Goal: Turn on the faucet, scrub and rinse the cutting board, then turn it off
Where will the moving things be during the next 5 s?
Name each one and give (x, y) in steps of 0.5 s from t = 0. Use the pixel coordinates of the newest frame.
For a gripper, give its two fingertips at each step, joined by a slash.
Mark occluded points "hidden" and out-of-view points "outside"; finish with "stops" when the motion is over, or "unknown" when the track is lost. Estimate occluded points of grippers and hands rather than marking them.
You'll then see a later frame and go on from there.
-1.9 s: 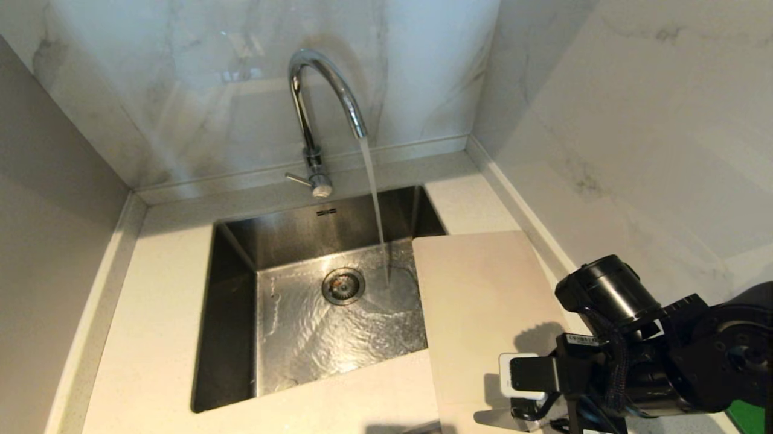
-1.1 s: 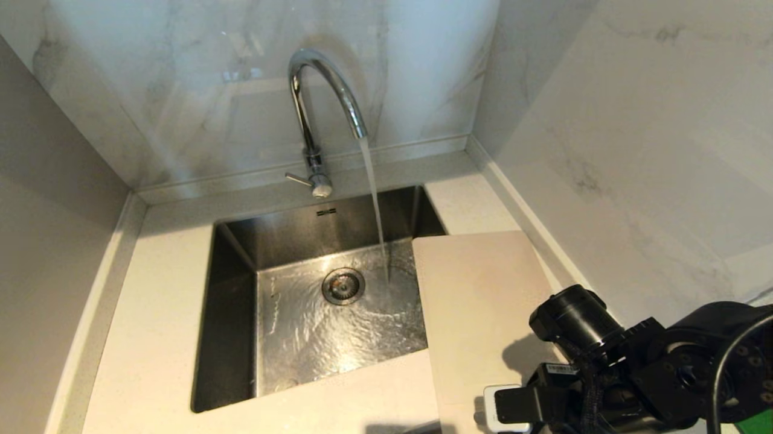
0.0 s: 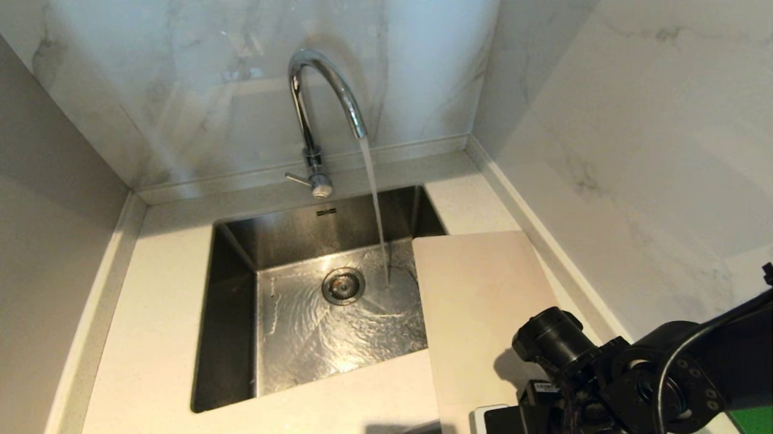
robot's right gripper: outside/(528, 409) outside/(525, 414) outside/(532, 422) outside/(532, 425) outside/(531, 427) outside/(529, 422) outside/(516, 416) outside/(513, 429) outside/(503, 431) outside/(505, 432) outside

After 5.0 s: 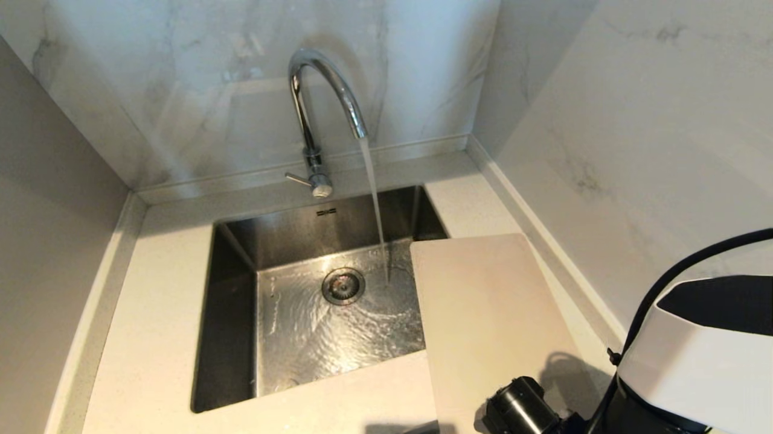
beige cutting board: (492, 329) (492, 332) (492, 332) (492, 332) (491, 334) (489, 341) (487, 348) (487, 351) (487, 339) (491, 335) (495, 326)
robot's right gripper: outside outside outside outside outside outside outside outside outside outside outside/(529, 425)

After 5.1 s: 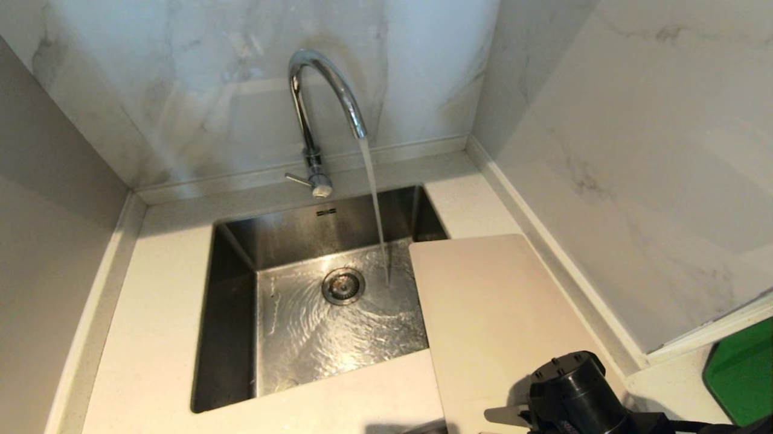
beige cutting board: (496, 324) (504, 310) (511, 297) (514, 289) (511, 271) (507, 257) (501, 239) (484, 239) (450, 253) (419, 277) (392, 312)
robot's right gripper: (532, 433)/(530, 420) (545, 408)/(543, 396) (564, 368)/(562, 359) (567, 350)/(565, 342) (563, 328)/(561, 321) (556, 307)/(554, 300) (549, 291)/(548, 284) (536, 281)/(535, 275) (513, 289)/(510, 283) (490, 302)/(487, 296) (471, 329)/(468, 325)

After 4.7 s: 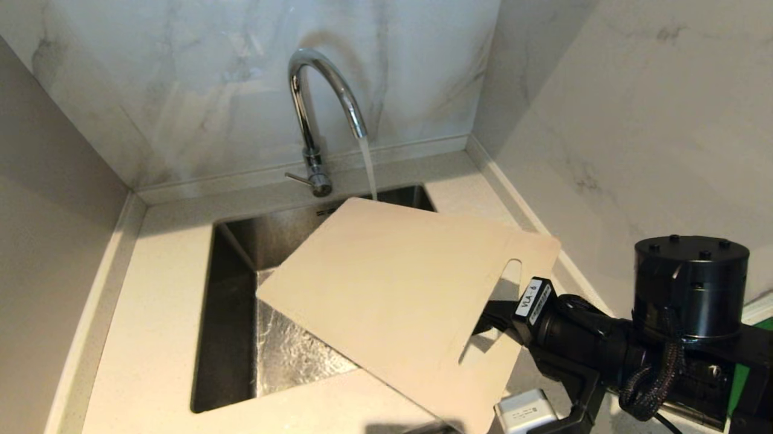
beige cutting board: (406, 289) (383, 331) (396, 357) (394, 369) (396, 397) (394, 385) (398, 344) (402, 301) (399, 266) (378, 259) (366, 258)
robot's right gripper: (480, 311)/(477, 306) (469, 348)/(466, 345) (481, 371)/(477, 368) (482, 383)/(478, 380) (483, 408)/(480, 405) (481, 398)/(476, 396) (494, 360)/(489, 358) (497, 276)/(492, 274) (469, 246)/(465, 243) (443, 242)/(439, 240) (422, 238)/(418, 236)

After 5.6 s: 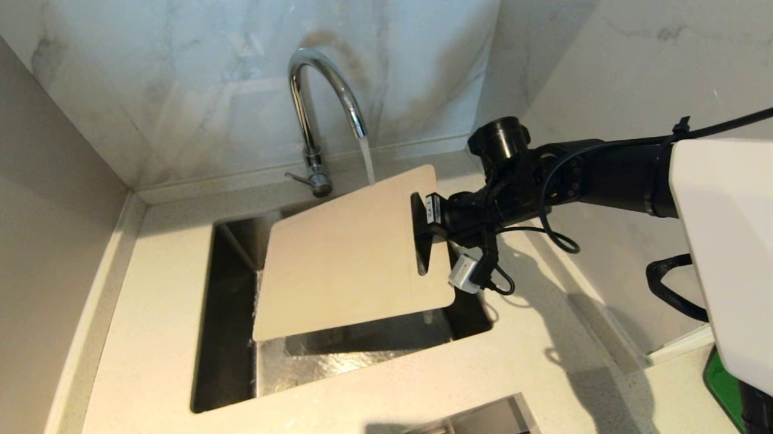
beige cutting board: (351, 257) (350, 249) (347, 241) (338, 243) (330, 245) (340, 288) (349, 306) (377, 308) (386, 307) stops
robot's right gripper: (414, 239)/(410, 237) (411, 233)/(408, 232) (409, 225)/(405, 223) (408, 222)/(404, 220) (396, 229)/(392, 227) (407, 264)/(403, 262) (419, 280)/(415, 278) (451, 295)/(447, 293) stops

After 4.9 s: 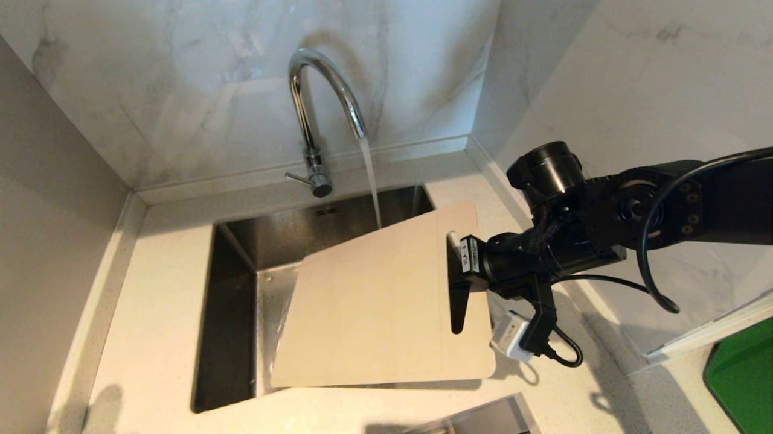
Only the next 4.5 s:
beige cutting board: (384, 305) (383, 306) (382, 306) (380, 306) (372, 303) (359, 302) (340, 311) (327, 319) (314, 327) (314, 338)
yellow and green sponge: hidden hidden (13, 300) (63, 279) (127, 265) (196, 260) (243, 248) (273, 245) (302, 241) (326, 243)
robot's left gripper: outside outside (7, 285)/(10, 285) (67, 265)/(69, 266) (131, 250)/(133, 250) (199, 247)/(201, 247) (248, 235)/(250, 235) (281, 233)/(283, 233) (303, 226)/(305, 225) (336, 224)/(337, 224)
robot's right gripper: (451, 290)/(447, 289) (449, 292)/(444, 290) (448, 293)/(444, 291) (448, 291)/(443, 289) (438, 284)/(433, 282) (429, 283)/(424, 281) (414, 288)/(408, 285) (405, 286)/(399, 283) (392, 299)/(386, 297) (395, 307)/(389, 305)

